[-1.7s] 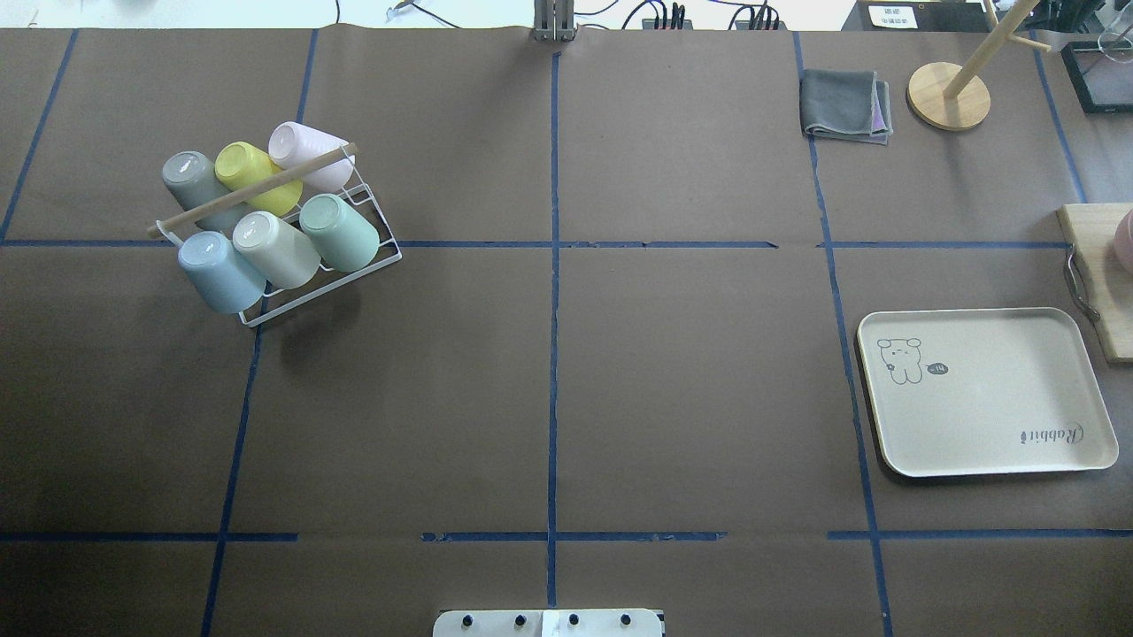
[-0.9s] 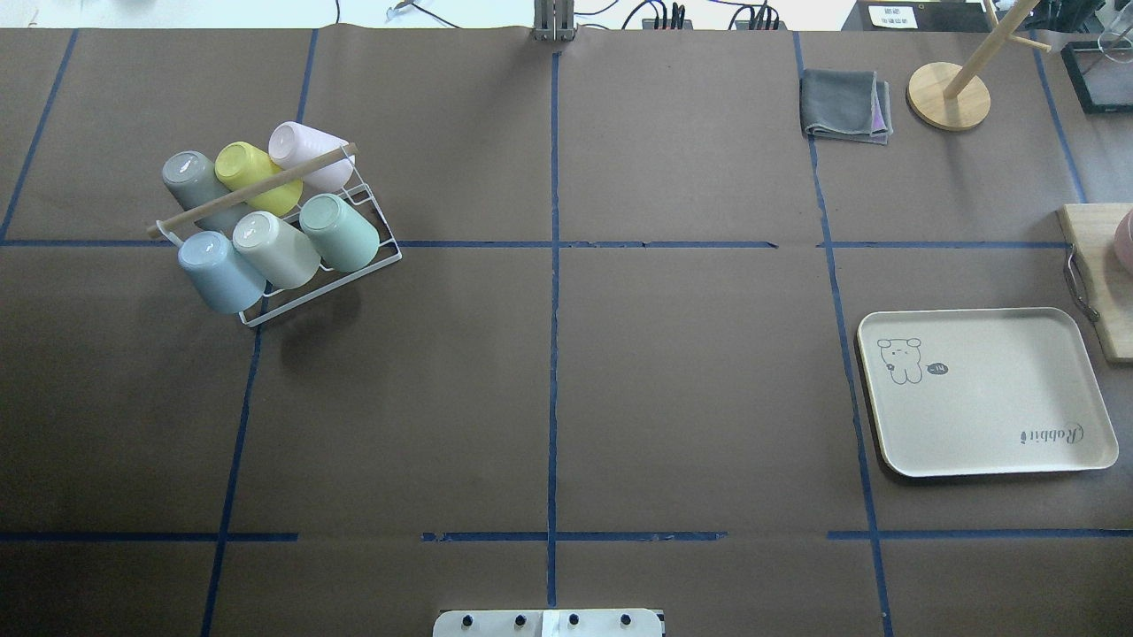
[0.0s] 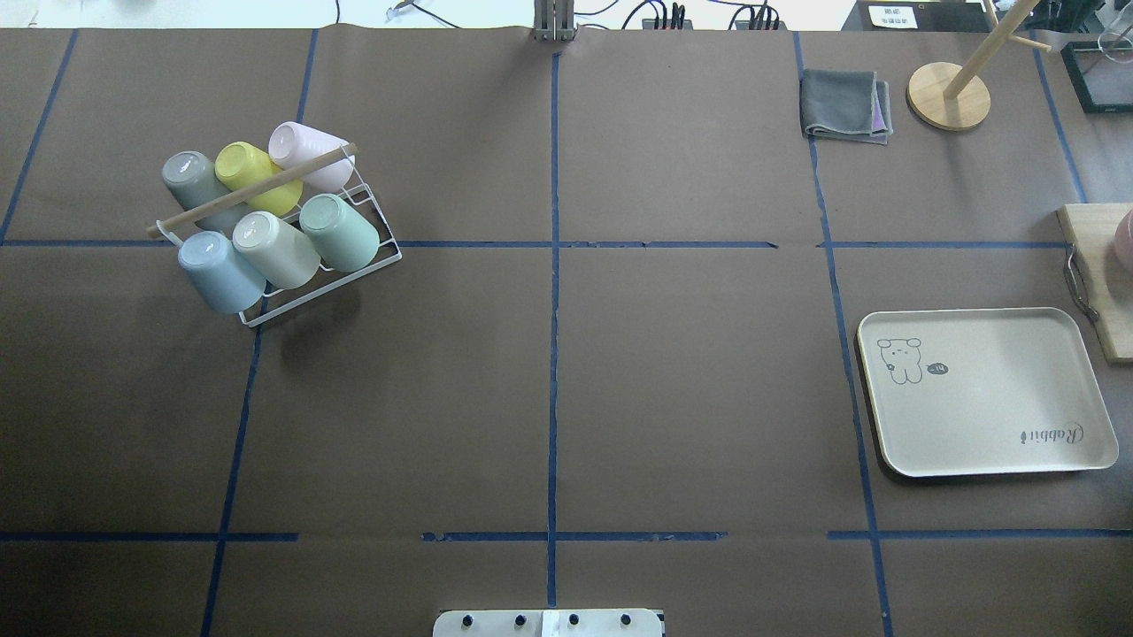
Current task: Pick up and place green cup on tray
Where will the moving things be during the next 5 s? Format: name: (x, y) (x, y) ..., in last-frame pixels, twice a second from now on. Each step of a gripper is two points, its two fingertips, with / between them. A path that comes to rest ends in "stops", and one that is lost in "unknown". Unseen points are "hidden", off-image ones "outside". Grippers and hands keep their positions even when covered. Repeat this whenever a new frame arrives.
cream rectangular tray: (986, 391) (986, 391) (986, 391) (986, 391) (986, 391) (986, 391) (986, 391) (981, 390) (948, 375) (866, 351) (750, 348)
robot's right gripper: outside outside (1126, 349)/outside (1084, 355)/outside (1066, 378)/(1119, 376) (1072, 384)/(1103, 383) (1075, 386)/(1101, 386) (1085, 387)/(1091, 387) (1060, 366)/(1063, 366) (987, 341)/(989, 341) (866, 343)/(869, 344)

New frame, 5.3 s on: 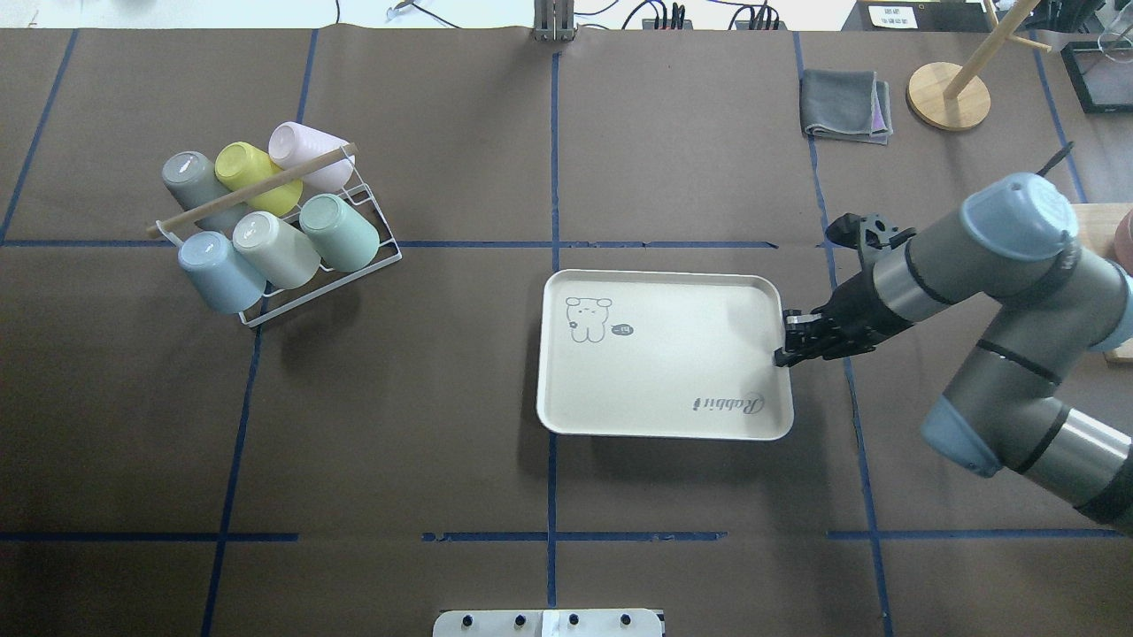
cream rectangular tray: (664, 354) (558, 384) (533, 395) (544, 391) stops
robot's left gripper: outside outside outside outside outside outside outside (3, 183)/(71, 224) (168, 199)/(218, 269) (263, 210)/(265, 290) (326, 215)/(296, 285)
robot's right gripper: (782, 358)/(785, 359) (670, 395)/(673, 396) (651, 403)/(655, 404) (660, 394)/(664, 394) (666, 389)/(670, 390) (659, 384)/(682, 385) (677, 352)/(736, 360) (740, 324)/(801, 336) (840, 283)/(901, 297) (984, 266)/(1048, 273) (1032, 281)/(1099, 288)

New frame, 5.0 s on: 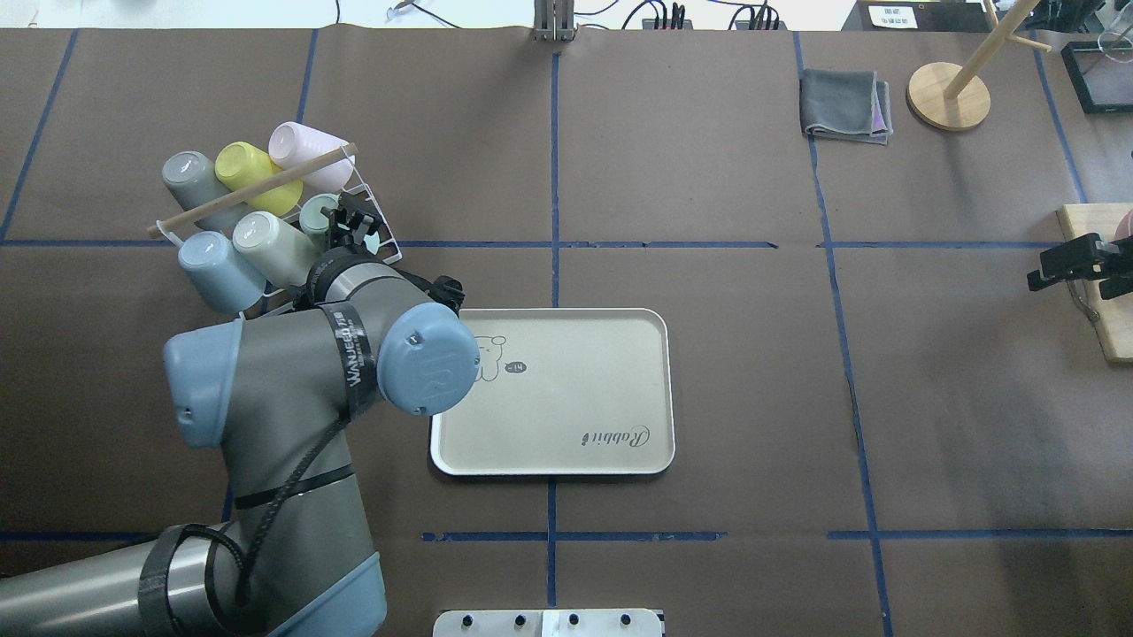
robot's left gripper: (326, 215)/(296, 285) (365, 217)/(324, 280) (372, 219)/(326, 275) (379, 216)/(332, 269) (375, 218)/(327, 268) (375, 215)/(327, 265) (371, 208)/(324, 257) (364, 194)/(318, 244) (366, 193)/(321, 241) (362, 191)/(317, 240) (355, 189)/(313, 237)
robot's right gripper: (1032, 281)/(1099, 288) (1057, 309)/(1125, 318) (1061, 315)/(1130, 325) (1061, 317)/(1129, 326) (1062, 319)/(1131, 329) (1062, 321)/(1130, 331) (1063, 322)/(1131, 332) (1068, 318)/outside (1093, 305)/outside stops

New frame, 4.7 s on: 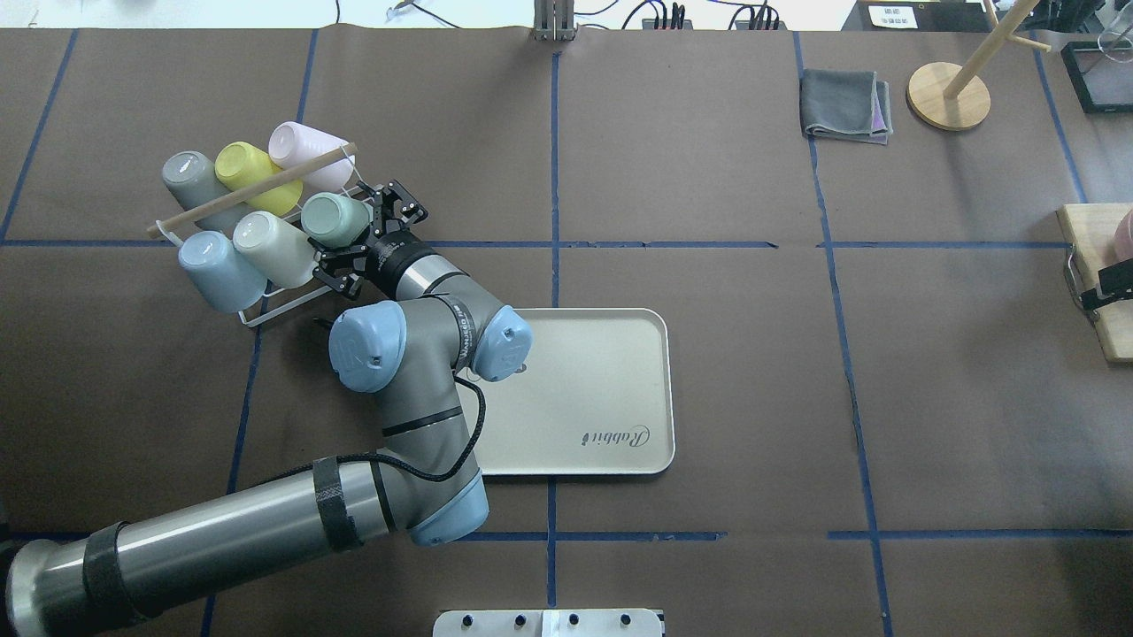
green cup: (338, 219) (334, 212) (329, 205) (333, 192) (336, 179) hidden hidden (522, 191) (525, 213) (529, 253) (533, 296)
robot's left gripper: (359, 190)/(315, 240) (353, 190)/(313, 235) (342, 183)/(308, 222) (339, 161)/(308, 205) (344, 151)/(320, 205) (386, 137)/(393, 198) (451, 150)/(482, 200) (496, 163)/(536, 203) (527, 201)/(567, 236) (520, 240)/(563, 277) (519, 277)/(562, 313)
robot's right gripper: (1088, 302)/outside (1086, 301)/outside (1085, 300)/outside (1083, 297)/outside (1080, 294)/outside (1079, 292)/outside (1076, 287)/outside (1075, 280)/outside (1067, 267)/(1131, 276) stops

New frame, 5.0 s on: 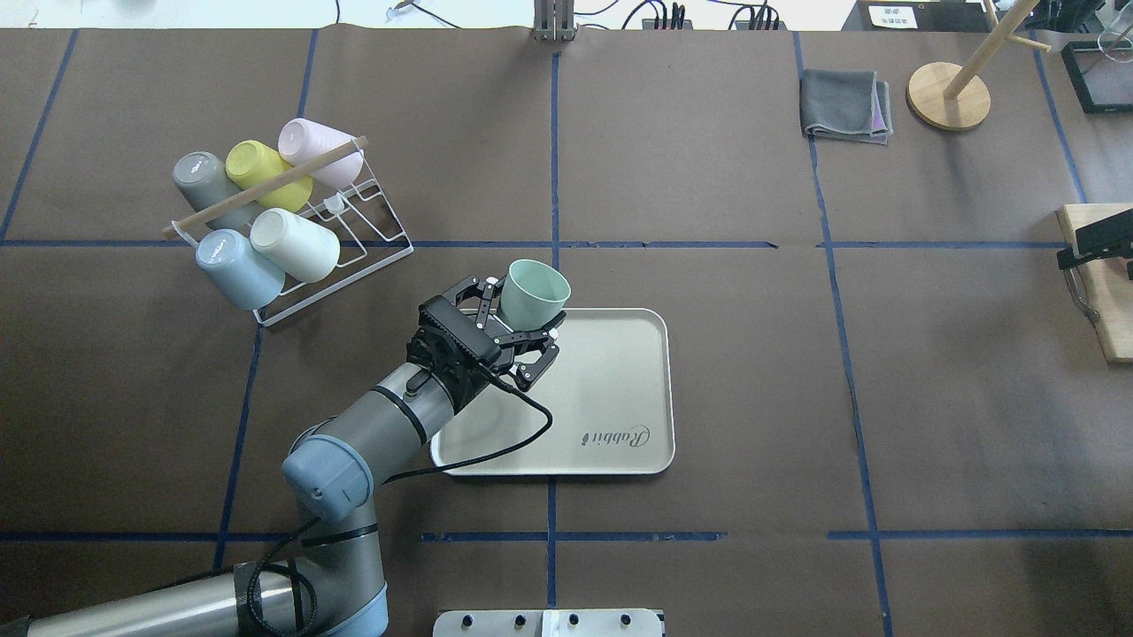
green cup: (533, 296) (539, 314) (545, 325) (549, 334) stops
robot's left gripper: (519, 277)/(562, 313) (524, 296)/(567, 333) (536, 308)/(579, 345) (533, 315)/(575, 353) (532, 317)/(577, 358) (529, 315)/(580, 361) (525, 294)/(578, 347) (514, 235)/(574, 292) (437, 153)/(502, 199) (290, 88)/(359, 124) (56, 122)/(134, 138)
robot's right gripper: (1064, 261)/(1128, 271) (1063, 261)/(1127, 270) (1063, 262)/(1128, 272) (1063, 262)/(1127, 272) (1063, 263)/(1128, 272) (1063, 263)/(1128, 272) (1063, 263)/(1128, 272) (1063, 260)/(1128, 270) (1068, 254)/outside (1086, 245)/outside (1097, 241)/outside

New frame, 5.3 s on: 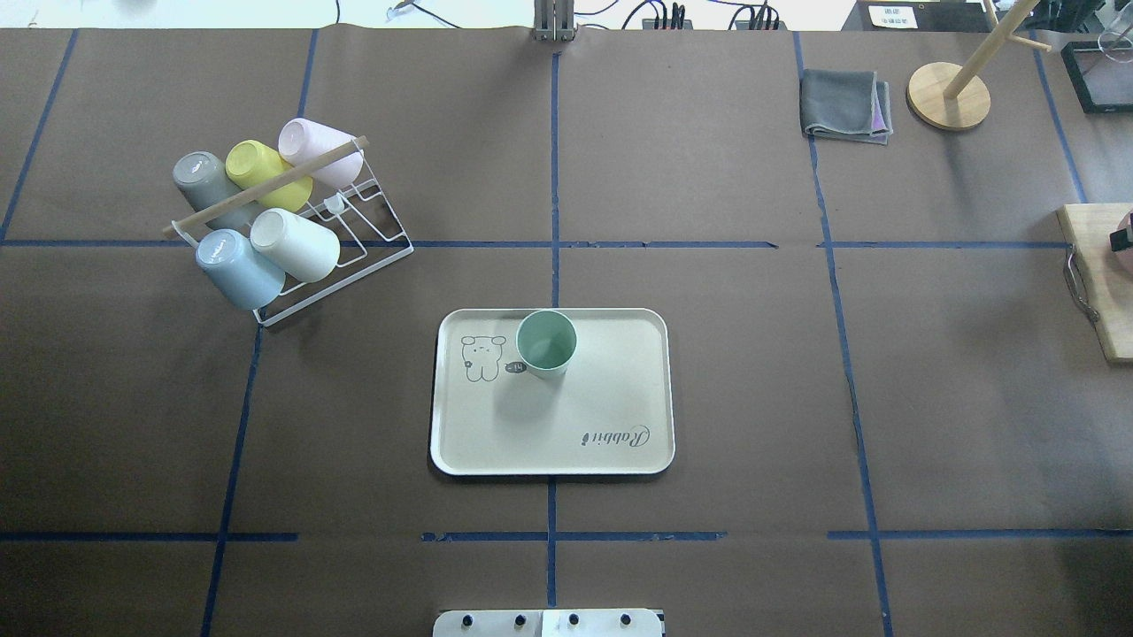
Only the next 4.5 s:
robot's right gripper: (1116, 243)/outside outside outside stops

